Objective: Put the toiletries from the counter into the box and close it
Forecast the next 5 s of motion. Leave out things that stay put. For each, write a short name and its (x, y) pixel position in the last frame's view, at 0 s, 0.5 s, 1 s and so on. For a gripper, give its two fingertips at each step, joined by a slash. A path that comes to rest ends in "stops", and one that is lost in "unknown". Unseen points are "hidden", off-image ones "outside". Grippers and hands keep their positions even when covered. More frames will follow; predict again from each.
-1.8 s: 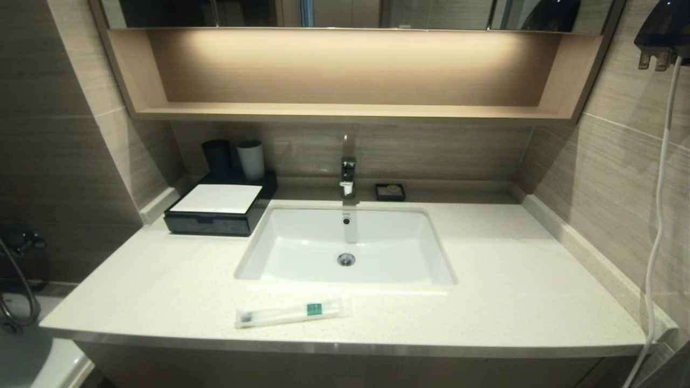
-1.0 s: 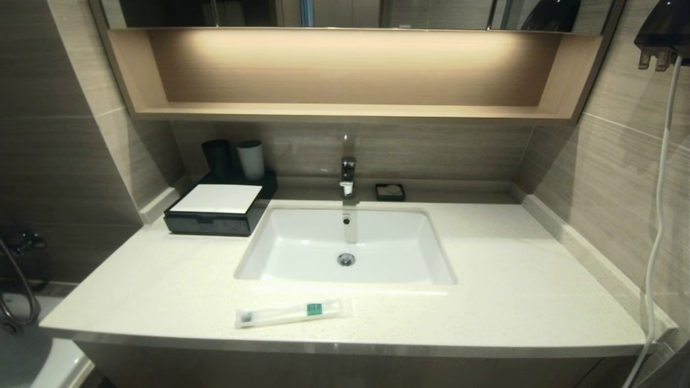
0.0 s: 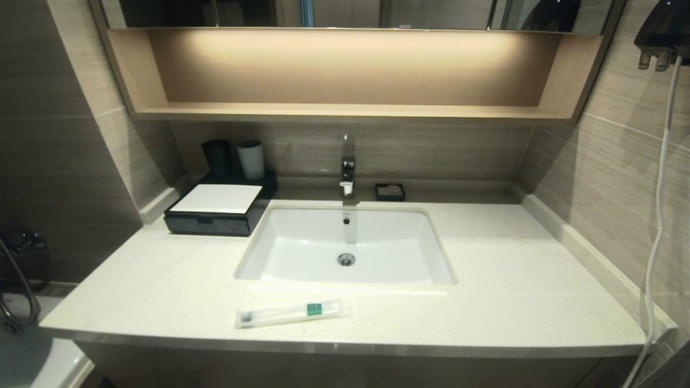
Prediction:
robot's left gripper: outside outside outside outside outside (61, 205)/(64, 206) (129, 190)/(131, 191) (165, 200)/(166, 200) (181, 209)/(182, 209) (190, 223)/(191, 223) (187, 224)/(188, 225)

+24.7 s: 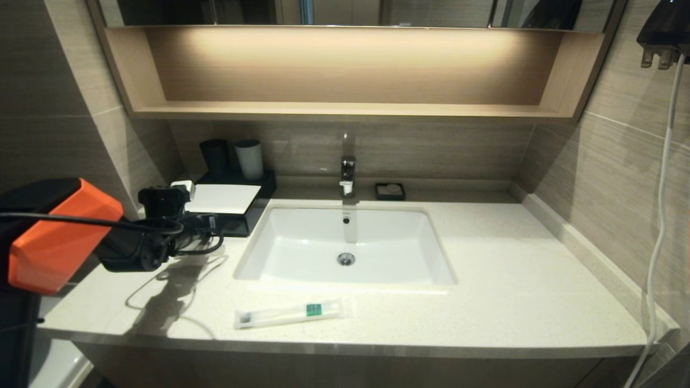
robot's left gripper: (206, 225)/(207, 225) (203, 226)/(204, 226) (202, 228)/(203, 228) (200, 232)/(201, 232) (198, 237)/(199, 237) (197, 235)/(198, 235) (192, 228)/(193, 228) (191, 223)/(192, 223) stops

